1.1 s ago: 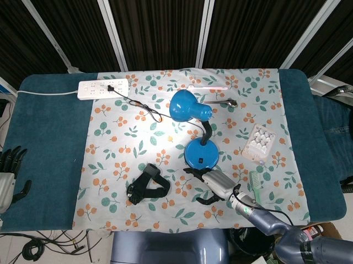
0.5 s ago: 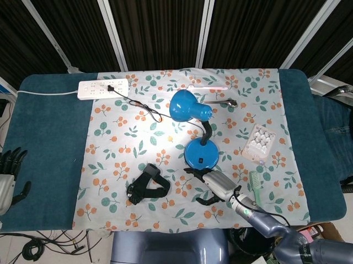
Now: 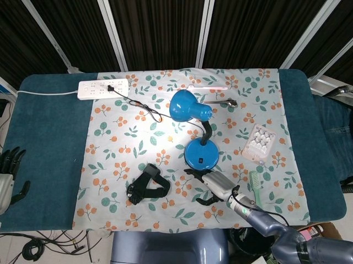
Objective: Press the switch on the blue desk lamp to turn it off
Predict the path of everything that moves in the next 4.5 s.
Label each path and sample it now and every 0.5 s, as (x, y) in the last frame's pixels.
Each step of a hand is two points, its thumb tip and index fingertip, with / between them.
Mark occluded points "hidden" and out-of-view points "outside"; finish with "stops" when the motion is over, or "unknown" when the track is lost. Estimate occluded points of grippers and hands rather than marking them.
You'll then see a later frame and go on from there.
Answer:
right hand: (196, 199)/(184, 170) (207, 189)/(195, 162) (216, 180)/(204, 158) (215, 177)/(204, 159) (212, 178)/(201, 160) (212, 178)/(200, 161) (213, 178)/(201, 160) (217, 176)/(206, 156) (240, 176)/(233, 146) (283, 184)/(281, 150)

